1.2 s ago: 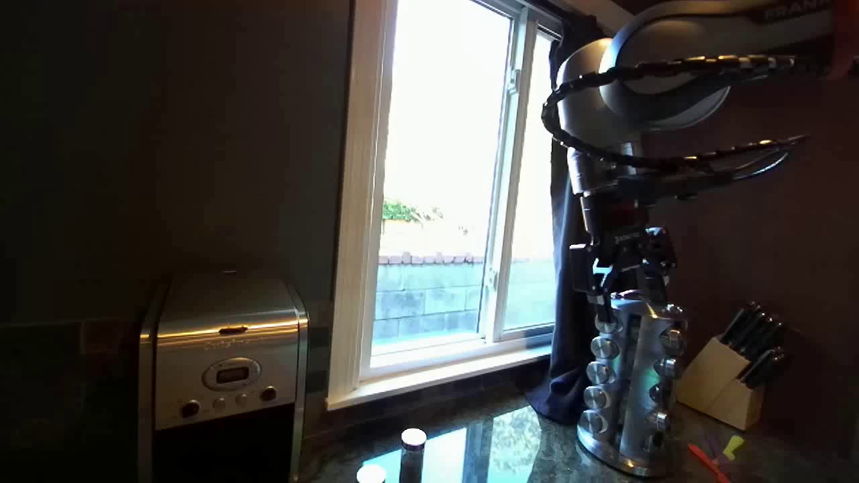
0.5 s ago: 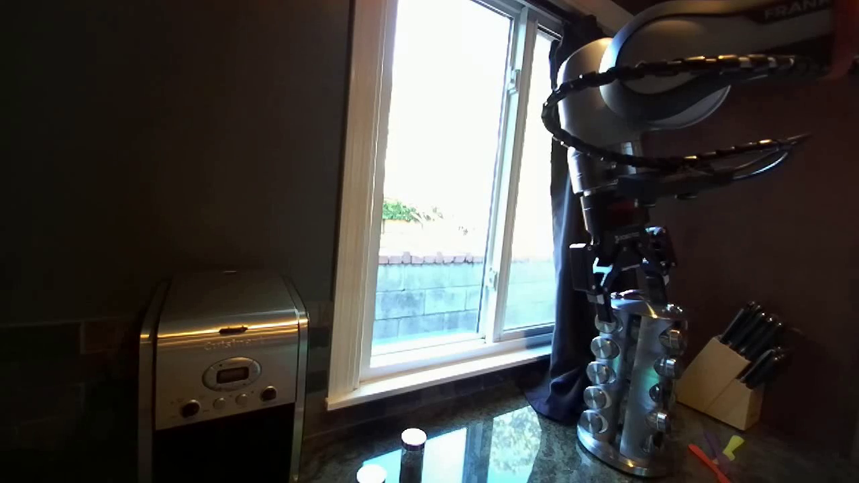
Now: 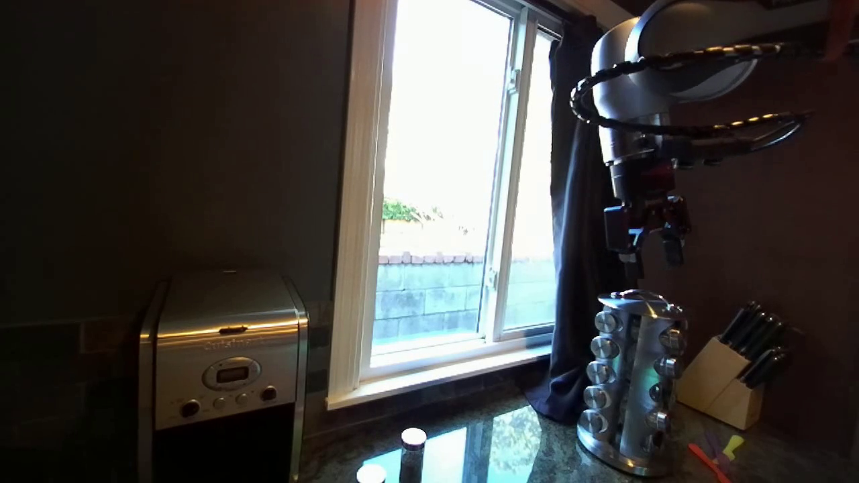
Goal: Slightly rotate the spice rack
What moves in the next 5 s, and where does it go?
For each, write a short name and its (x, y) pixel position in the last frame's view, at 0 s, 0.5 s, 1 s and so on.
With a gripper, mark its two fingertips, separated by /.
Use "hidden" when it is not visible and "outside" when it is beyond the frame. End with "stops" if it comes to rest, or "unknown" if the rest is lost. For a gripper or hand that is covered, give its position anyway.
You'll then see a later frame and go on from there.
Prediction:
black robot gripper: (635, 278)/(676, 264) (702, 260)/(709, 256) (701, 259)/(699, 256) (691, 269)/(692, 265) (678, 276)/(684, 272) (666, 282)/(675, 278) (654, 288)/(667, 284) (652, 292)/(661, 289) (649, 296)/(655, 293) stops

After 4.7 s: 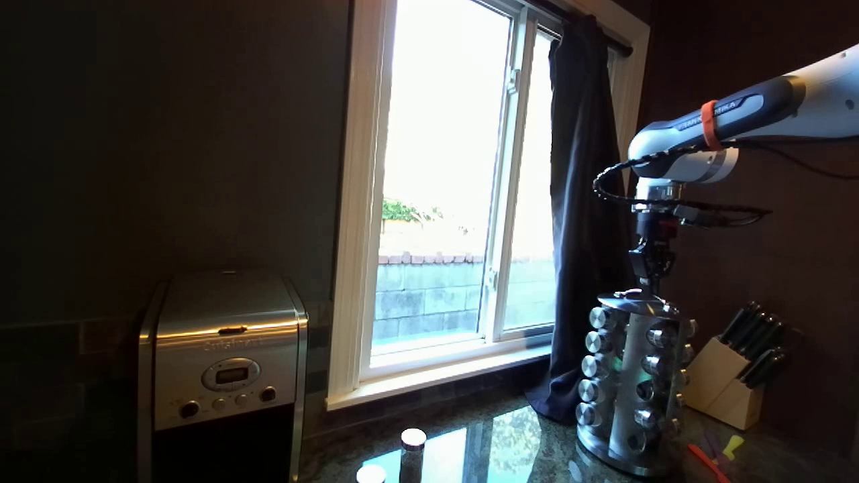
black robot gripper: (646, 298)/(652, 297) (643, 298)/(651, 297) (641, 298)/(648, 297) (638, 298)/(645, 297) (633, 297)/(640, 297) (630, 297)/(638, 297) (631, 297)/(639, 297) (621, 290)/(647, 291) (608, 280)/(659, 284) (607, 279)/(658, 280) (616, 286)/(658, 283)

